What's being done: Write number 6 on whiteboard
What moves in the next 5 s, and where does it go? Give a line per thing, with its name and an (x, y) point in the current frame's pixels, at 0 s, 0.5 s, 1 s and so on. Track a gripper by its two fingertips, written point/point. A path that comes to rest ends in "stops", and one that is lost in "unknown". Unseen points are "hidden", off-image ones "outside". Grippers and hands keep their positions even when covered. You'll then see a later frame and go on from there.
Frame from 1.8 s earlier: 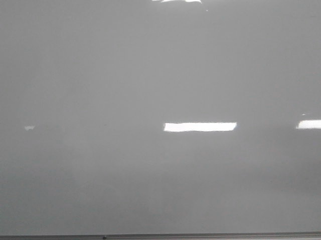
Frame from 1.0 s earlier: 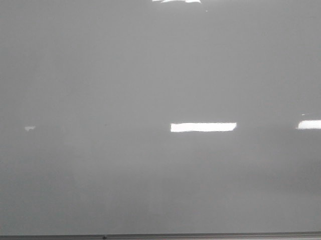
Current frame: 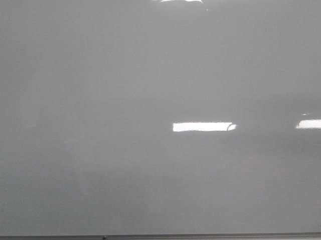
whiteboard marker with taped end: hidden hidden hidden hidden hidden hidden hidden (45, 70) (132, 48) (142, 48) (156, 44)
left gripper: outside outside outside outside outside outside outside (33, 97)/(39, 86) (115, 82)/(125, 68) (128, 82)/(140, 67) (133, 81)/(145, 61)
right gripper: outside outside outside outside outside outside outside outside (237, 61)/(215, 34) (172, 55)/(153, 30) (193, 53)/(174, 28)

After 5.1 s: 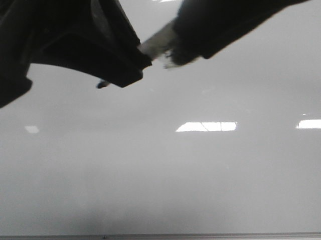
whiteboard marker with taped end: (160, 43) (267, 31) (223, 29) (187, 27) (173, 70) (156, 110) (147, 94) (137, 87) (126, 87) (125, 84) (37, 51)
left gripper: (134, 80)/(146, 60) (135, 76)/(147, 58) outside outside outside outside outside (104, 120)/(99, 71) (118, 122)/(116, 83) (121, 116)/(120, 86) (31, 81)/(36, 64)
right gripper: (197, 52)/(179, 27) (299, 40)/(287, 20) (244, 37)/(235, 20) (199, 36)/(192, 21) (182, 78)/(174, 59) (166, 117)/(155, 93) (166, 100)/(154, 74) (166, 93)/(152, 64) (155, 94)/(140, 64) (154, 93)/(139, 62) (272, 70)/(257, 45)

